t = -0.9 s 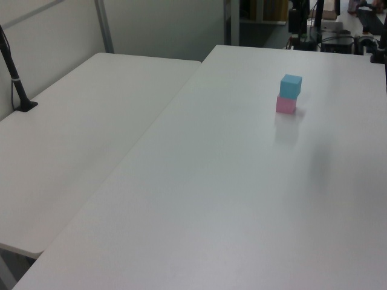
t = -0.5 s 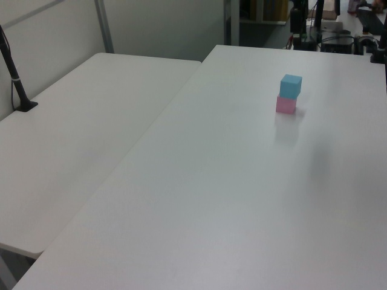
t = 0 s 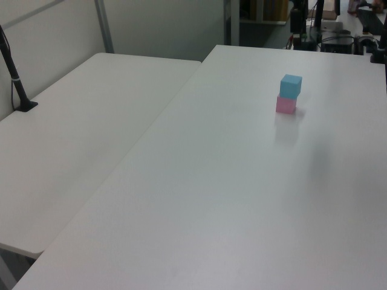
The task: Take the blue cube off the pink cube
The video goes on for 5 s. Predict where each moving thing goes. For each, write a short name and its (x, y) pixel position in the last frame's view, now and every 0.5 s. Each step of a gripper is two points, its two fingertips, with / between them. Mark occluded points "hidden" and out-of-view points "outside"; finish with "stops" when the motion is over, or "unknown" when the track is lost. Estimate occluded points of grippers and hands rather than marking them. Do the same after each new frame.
blue cube: (291, 87) (291, 87) (291, 87) (291, 87) (291, 87) (291, 87) (290, 85) (281, 72) (254, 81) (237, 90) (235, 93)
gripper: (302, 33)/(297, 45) (302, 34)/(297, 46) (300, 36)/(298, 48) (300, 30)/(296, 41) (300, 44)/(295, 56) (297, 70)/(291, 82) (294, 82)/(291, 92) (285, 68)/(283, 76) (258, 67)/(255, 75) (239, 90)/(237, 98) (240, 79)/(234, 93)

